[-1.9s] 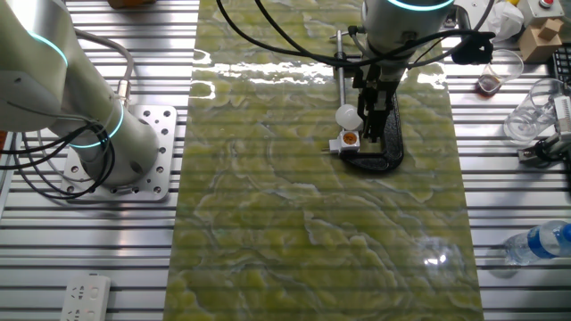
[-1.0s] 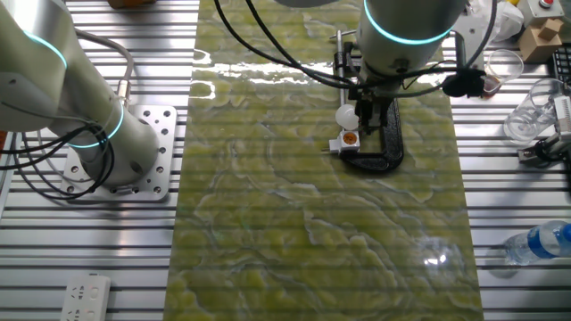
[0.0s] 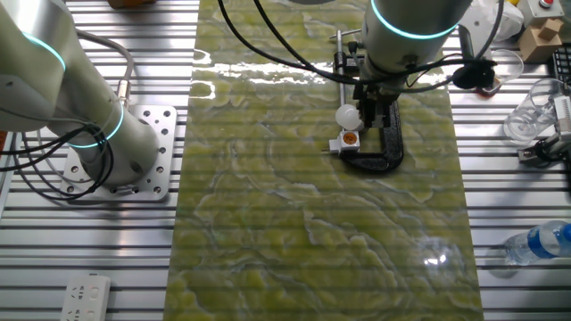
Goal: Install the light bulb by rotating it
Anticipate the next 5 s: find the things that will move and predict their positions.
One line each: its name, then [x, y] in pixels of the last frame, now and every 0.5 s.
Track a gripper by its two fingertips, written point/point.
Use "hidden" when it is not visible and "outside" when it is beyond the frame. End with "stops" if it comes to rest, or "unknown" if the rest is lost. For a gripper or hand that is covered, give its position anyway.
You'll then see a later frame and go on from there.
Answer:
gripper: [364, 115]/[364, 115] [363, 115]/[363, 115] [363, 115]/[363, 115] [363, 115]/[363, 115] [364, 115]/[364, 115] [361, 115]/[361, 115] [352, 109]/[353, 115] [348, 105]/[350, 114] [347, 106]/[348, 115] [347, 103]/[349, 120] [351, 102]/[352, 119]

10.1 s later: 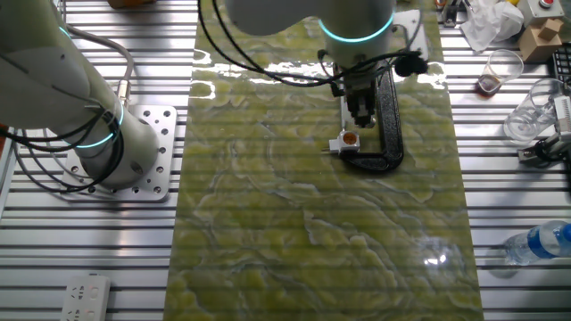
white light bulb: [358, 114] [359, 114] [358, 114] [361, 113] [362, 113] [358, 116] [355, 122] [353, 124] [350, 126] [348, 128] [347, 129]
gripper: [359, 102]/[361, 120] [361, 101]/[365, 119] [363, 101]/[368, 119] [364, 101]/[369, 119] [366, 101]/[371, 119] [362, 105]/[368, 123] [358, 110]/[365, 128] [355, 112]/[362, 131] [354, 113]/[361, 132] [351, 114]/[358, 133] [350, 117]/[357, 136]

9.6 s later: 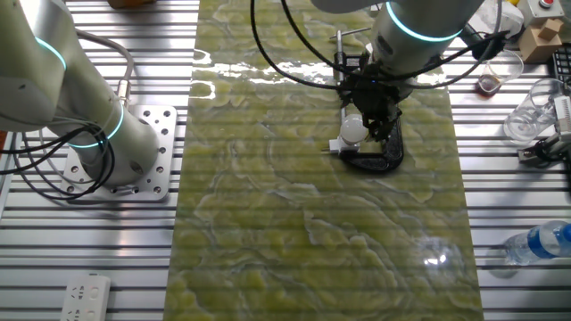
gripper: [344, 107]/[368, 138] [340, 114]/[362, 135] [335, 114]/[365, 139] [335, 116]/[365, 141] [335, 119]/[363, 141] [338, 123]/[360, 140] [340, 125]/[359, 140] [341, 125]/[358, 140] [342, 124]/[356, 141] [343, 123]/[354, 141] [346, 122]/[352, 142]

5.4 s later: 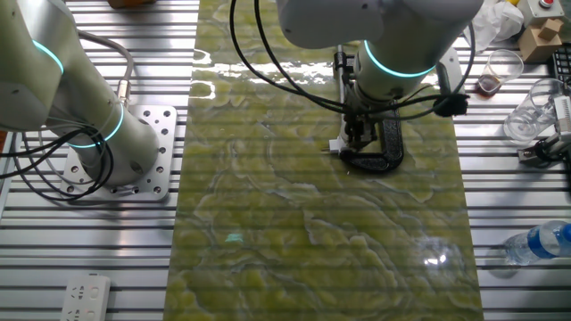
gripper: [348, 121]/[350, 142] [348, 121]/[350, 142] [348, 121]/[350, 142] [348, 121]/[350, 142] [348, 121]/[350, 142] [347, 119]/[350, 142] [347, 110]/[353, 146] [342, 110]/[358, 144] [337, 114]/[364, 141] [337, 122]/[364, 141] [341, 124]/[365, 140]

